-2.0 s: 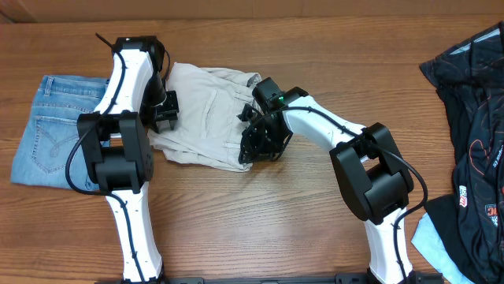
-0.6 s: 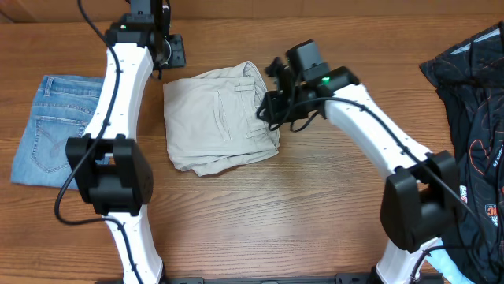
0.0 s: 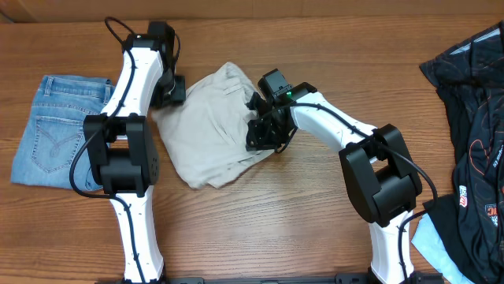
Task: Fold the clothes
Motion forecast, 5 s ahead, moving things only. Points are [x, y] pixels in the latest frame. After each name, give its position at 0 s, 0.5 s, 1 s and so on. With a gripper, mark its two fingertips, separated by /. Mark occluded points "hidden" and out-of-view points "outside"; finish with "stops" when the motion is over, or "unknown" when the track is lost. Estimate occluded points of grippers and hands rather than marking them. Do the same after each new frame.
folded beige shorts: [213, 126] [234, 132] [241, 131] [241, 131] [241, 131] [238, 132] [234, 135] [126, 120] [89, 114] [76, 107] [76, 110]
robot's left gripper: [162, 107]/[175, 106] [165, 136]/[168, 135] [176, 100]/[205, 94] [187, 94]/[216, 91] [201, 103]/[228, 101] [221, 106]/[231, 104] [208, 109]/[209, 109] [106, 90]/[108, 90] [49, 91]/[51, 90] [31, 79]/[33, 78] [38, 87]/[40, 86]
robot's right gripper: [249, 148]/[255, 148] [278, 127]/[285, 126] [284, 124]/[291, 123] [284, 124]/[292, 123] [284, 124]/[292, 123] [284, 124]/[292, 124] [298, 118]/[309, 117] [337, 75]/[351, 75] [337, 79]/[350, 79] [337, 81]/[351, 82] [338, 84]/[351, 84]

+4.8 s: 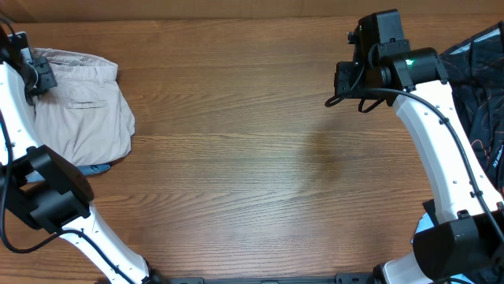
folded beige shorts: [79, 109] [72, 112] [69, 113] stops
robot's left gripper: [42, 86]/[44, 85] outside/[39, 85] [21, 87]/[60, 69] [128, 52]/[169, 51] [149, 87]/[191, 89] [115, 96]/[167, 97] [102, 154]/[157, 155] [111, 185]/[161, 184] [113, 192]/[162, 191] stops
robot's right gripper: [338, 84]/[351, 84] [338, 84]/[351, 84] [335, 84]/[354, 84] [322, 68]/[363, 69] [326, 79]/[368, 82] [340, 97]/[385, 100] [354, 141]/[399, 144] [355, 147]/[399, 150] [355, 147]/[400, 150] [373, 159]/[418, 163] [371, 163]/[413, 163]

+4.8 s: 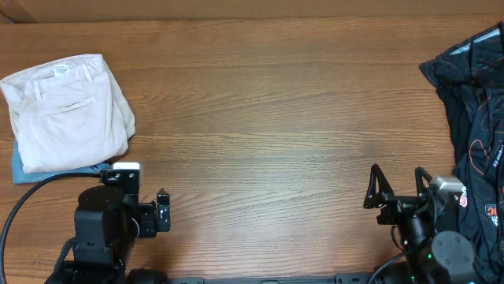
robot's left gripper: [113, 192]/[162, 191] [113, 192]/[162, 192] [113, 192]/[162, 192] [113, 192]/[162, 192] [113, 192]/[162, 192] [113, 193]/[162, 192] [116, 202]/[164, 201] [131, 175]/[175, 174] [133, 165]/[177, 165] stops
robot's right gripper: [374, 166]/[416, 168] [368, 156]/[413, 153] [357, 159]/[400, 155] stops

